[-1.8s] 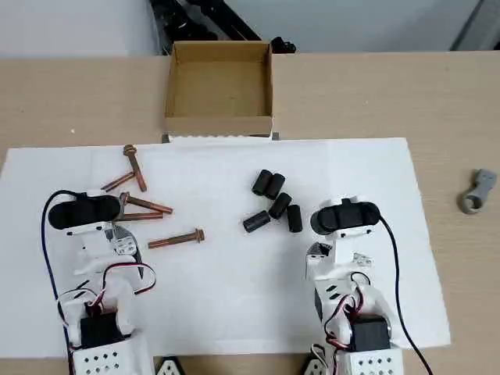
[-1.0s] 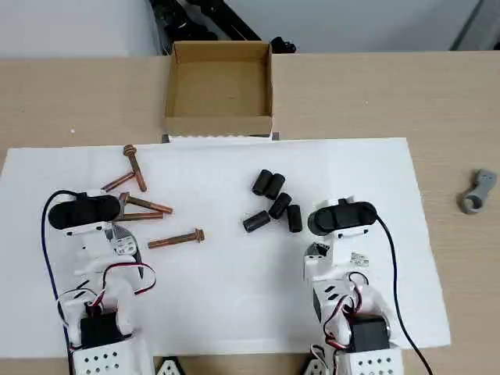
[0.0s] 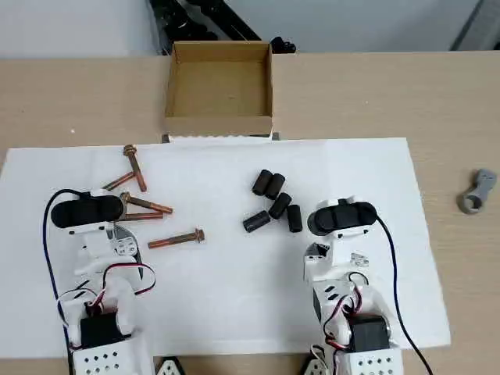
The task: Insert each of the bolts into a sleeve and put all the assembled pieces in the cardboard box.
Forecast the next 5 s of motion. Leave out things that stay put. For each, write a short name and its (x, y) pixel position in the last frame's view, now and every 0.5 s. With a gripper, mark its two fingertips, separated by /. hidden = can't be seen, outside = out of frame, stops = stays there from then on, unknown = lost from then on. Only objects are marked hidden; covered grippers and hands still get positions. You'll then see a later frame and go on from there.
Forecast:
copper flange bolt: (135, 167) (135, 167) (135, 167) (135, 167) (135, 167) (135, 167) (135, 167) (136, 167) (136, 167) (138, 168) (140, 150)
left gripper: (109, 226)/(116, 225) (108, 226)/(115, 226) (100, 225)/(107, 224) (89, 207)/(96, 205) (84, 177)/(94, 174) (111, 159)/(134, 156) (115, 159)/(135, 155) (119, 159)/(135, 155) (123, 159)/(135, 154) (128, 157)/(140, 153) (132, 136)/(145, 134)
right gripper: (316, 243)/(323, 242) (316, 248)/(324, 247) (318, 244)/(326, 243) (322, 232)/(330, 231) (315, 214)/(323, 213) (280, 202)/(289, 199) (278, 204)/(288, 201) (277, 205)/(287, 202) (276, 206)/(286, 203) (275, 202)/(286, 199) (279, 180)/(293, 180)

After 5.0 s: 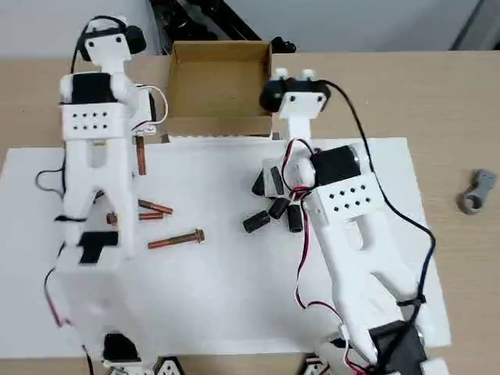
copper flange bolt: (140, 150) (106, 192) (69, 228) (72, 234) stops
black cylindrical sleeve: (295, 218) (295, 218) (295, 218) (295, 218) (295, 218) (295, 218) (295, 218) (297, 219) (298, 219) (298, 218) (313, 200)
left gripper: (132, 136)/(145, 134) (97, 176)/(113, 174) (57, 224)/(73, 223) (59, 230)/(76, 228) stops
right gripper: (279, 180)/(293, 180) (258, 194)/(280, 199) (253, 220)/(278, 223) (262, 226)/(292, 223) (274, 223)/(300, 216) (278, 223)/(304, 216) (283, 223)/(307, 218) (288, 222)/(306, 218) (289, 222)/(305, 217) (290, 221)/(306, 217) (301, 201)/(320, 199)

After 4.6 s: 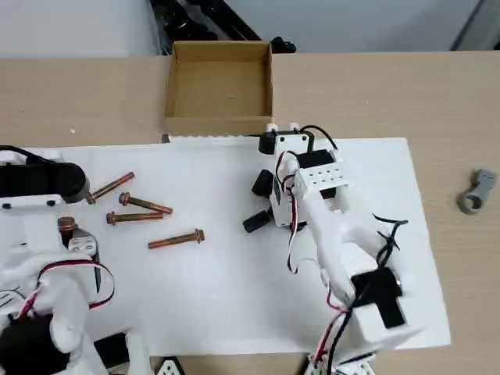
copper flange bolt: (72, 234) (73, 233) (73, 232) (118, 191) (164, 161) (219, 179) (234, 173) (239, 162) (236, 158) (244, 163) (260, 171)
black cylindrical sleeve: (298, 218) (316, 195) (334, 172) (303, 196) (279, 215) (279, 215) (272, 216) (264, 217) (260, 215) stops
left gripper: (59, 230)/(76, 228) (61, 229)/(77, 227) (62, 227)/(78, 226) (107, 180)/(124, 182) (154, 146)/(172, 150) (211, 164)/(229, 171) (226, 156)/(245, 164) (230, 143)/(250, 151) (226, 138)/(246, 145) (235, 144)/(255, 151) (251, 152)/(271, 160)
right gripper: (290, 221)/(306, 216) (304, 196)/(324, 194) (317, 172)/(341, 172) (289, 196)/(312, 191) (266, 215)/(288, 207) (266, 215)/(288, 207) (259, 216)/(282, 207) (251, 217)/(274, 208) (247, 216)/(270, 206) stops

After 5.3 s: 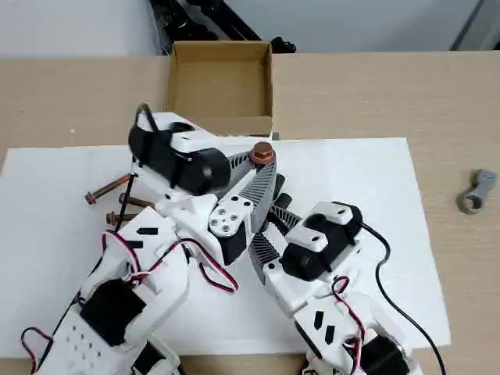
copper flange bolt: (261, 172) (261, 179) (259, 199) (266, 197) (273, 151) (260, 103) hidden hidden hidden hidden (258, 96)
black cylindrical sleeve: (260, 214) (259, 214) (259, 215) (266, 200) (273, 154) (258, 102) (251, 88) (247, 91) hidden hidden (259, 98)
left gripper: (253, 152)/(273, 160) (251, 160)/(272, 169) (246, 183)/(273, 196) (208, 185)/(236, 196) (129, 179)/(147, 182) (74, 202)/(87, 201) (65, 208)/(78, 207) (65, 208)/(78, 207) (66, 209)/(80, 208) (74, 216)/(87, 214) (68, 214)/(80, 207)
right gripper: (247, 216)/(270, 205) (246, 216)/(270, 205) (247, 215)/(270, 204) (254, 199)/(278, 189) (260, 150)/(283, 143) (247, 98)/(268, 93) (240, 82)/(259, 79) (234, 88)/(256, 84) (238, 86)/(265, 81) (246, 77)/(273, 73) (278, 128)/(302, 124)

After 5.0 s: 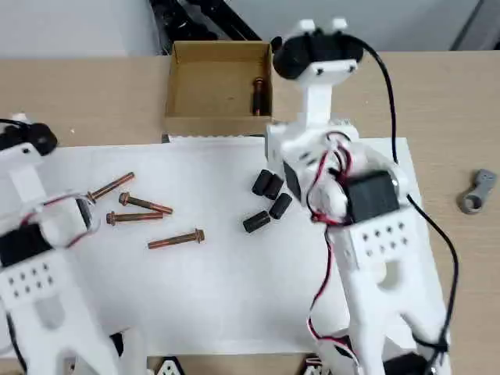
copper flange bolt: (109, 188) (109, 188) (109, 188) (109, 188) (110, 188) (109, 186) (108, 185) (108, 188) (108, 190) (93, 167) (80, 159)
left gripper: (68, 214)/(80, 207) (61, 198)/(77, 187) (74, 197)/(88, 185) (88, 197)/(100, 183) (96, 199)/(105, 183) (95, 201)/(104, 183) (94, 197)/(103, 179) (94, 196)/(103, 180) (94, 196)/(102, 182) (80, 169)/(87, 157) (68, 152)/(79, 144)
right gripper: (278, 128)/(302, 124) (291, 160)/(312, 158) (293, 175)/(313, 173) (295, 190)/(315, 187) (296, 198)/(316, 196) (296, 198)/(316, 196) (296, 198)/(316, 196) (296, 198)/(316, 196) (296, 198)/(316, 196) (296, 198)/(316, 196) (295, 216)/(312, 215)

